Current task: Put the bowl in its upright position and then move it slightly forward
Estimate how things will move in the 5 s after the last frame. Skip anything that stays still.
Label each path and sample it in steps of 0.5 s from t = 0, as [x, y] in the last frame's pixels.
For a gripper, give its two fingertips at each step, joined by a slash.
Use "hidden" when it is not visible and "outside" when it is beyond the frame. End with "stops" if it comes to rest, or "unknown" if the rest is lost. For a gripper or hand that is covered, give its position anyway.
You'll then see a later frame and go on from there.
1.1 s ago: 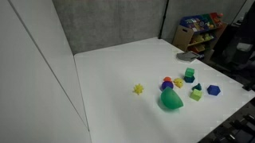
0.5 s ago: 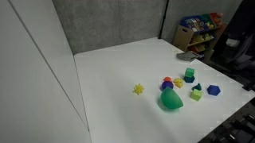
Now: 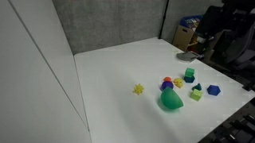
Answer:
gripper: [220, 51]/[199, 51] [199, 58]/[181, 61] [190, 64]/[175, 67] [189, 71]/[176, 73] [189, 73]/[176, 75] [186, 83]/[174, 85] [180, 88]/[170, 90] [175, 93]/[166, 93] [171, 96]/[166, 96] [167, 96]/[167, 96] [167, 98]/[167, 98]

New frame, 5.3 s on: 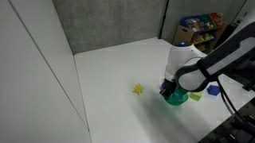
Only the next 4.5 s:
translucent green bowl: [176, 96] [173, 93] [168, 92] [162, 91] [157, 91] stops
small blue toy: [178, 97] [176, 94] [170, 93] [165, 92] [161, 92] stops
gripper: [167, 98]/[167, 99] [166, 97]/[165, 97] [159, 94]/[159, 94] [153, 93]/[153, 93] [154, 90]/[149, 93] [156, 86]/[146, 90] [162, 79]/[150, 82] [174, 71]/[161, 73] [190, 67]/[177, 70] [207, 55]/[193, 57]

